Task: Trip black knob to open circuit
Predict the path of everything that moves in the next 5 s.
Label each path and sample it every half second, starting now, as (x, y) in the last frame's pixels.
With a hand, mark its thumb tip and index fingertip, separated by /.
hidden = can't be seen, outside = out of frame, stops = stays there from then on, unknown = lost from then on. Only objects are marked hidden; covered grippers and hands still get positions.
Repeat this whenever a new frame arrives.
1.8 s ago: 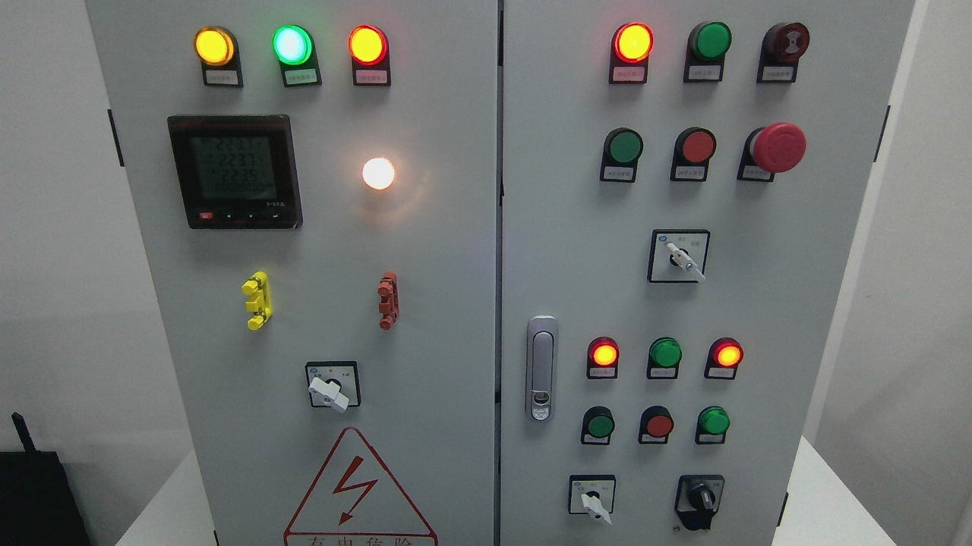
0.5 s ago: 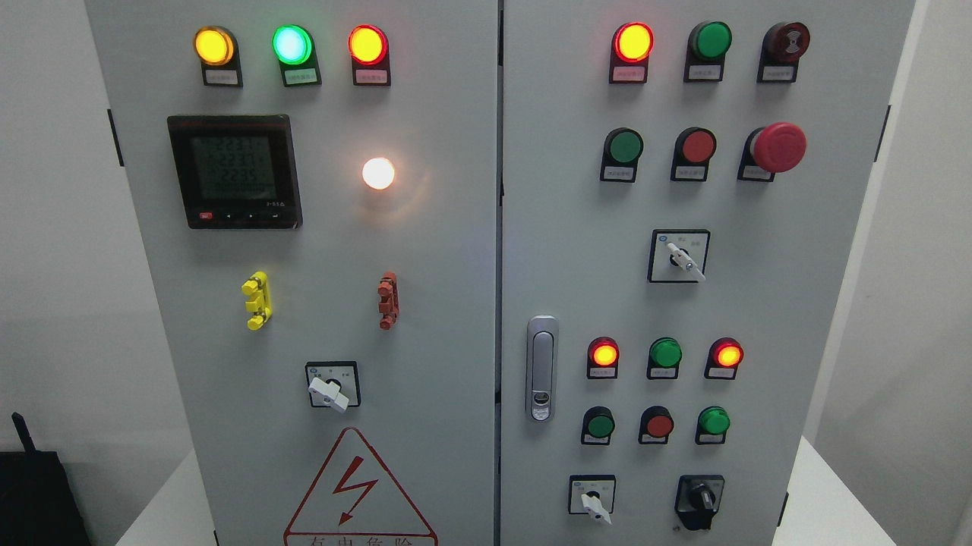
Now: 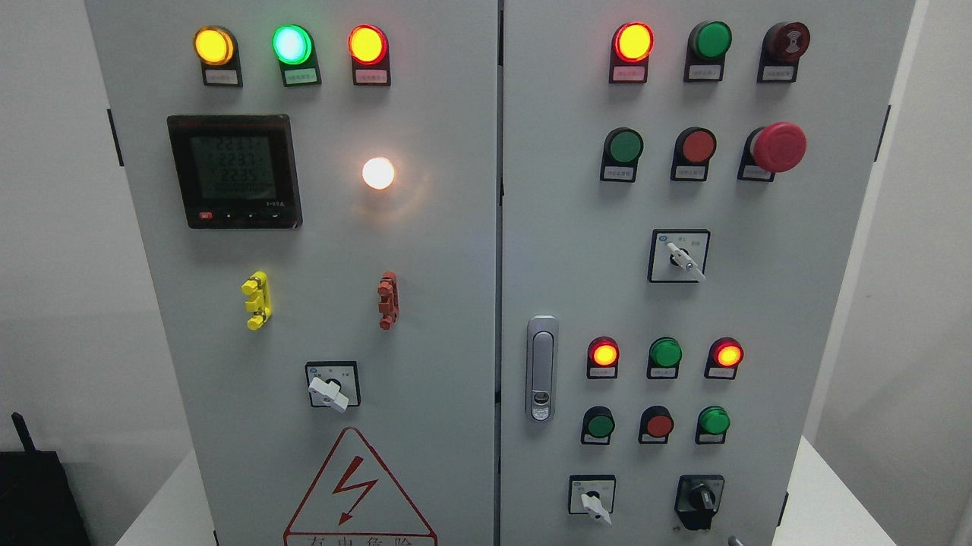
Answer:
robot hand: (741, 544)/(732, 540) (739, 544)/(730, 527) (737, 544)/(729, 522) (732, 544)/(724, 522) (726, 544)/(718, 520) (720, 544)/(712, 522) (717, 544)/(709, 520) (715, 544)/(708, 519) (715, 544)/(707, 519) (712, 544)/(705, 519) (705, 544)/(697, 521)

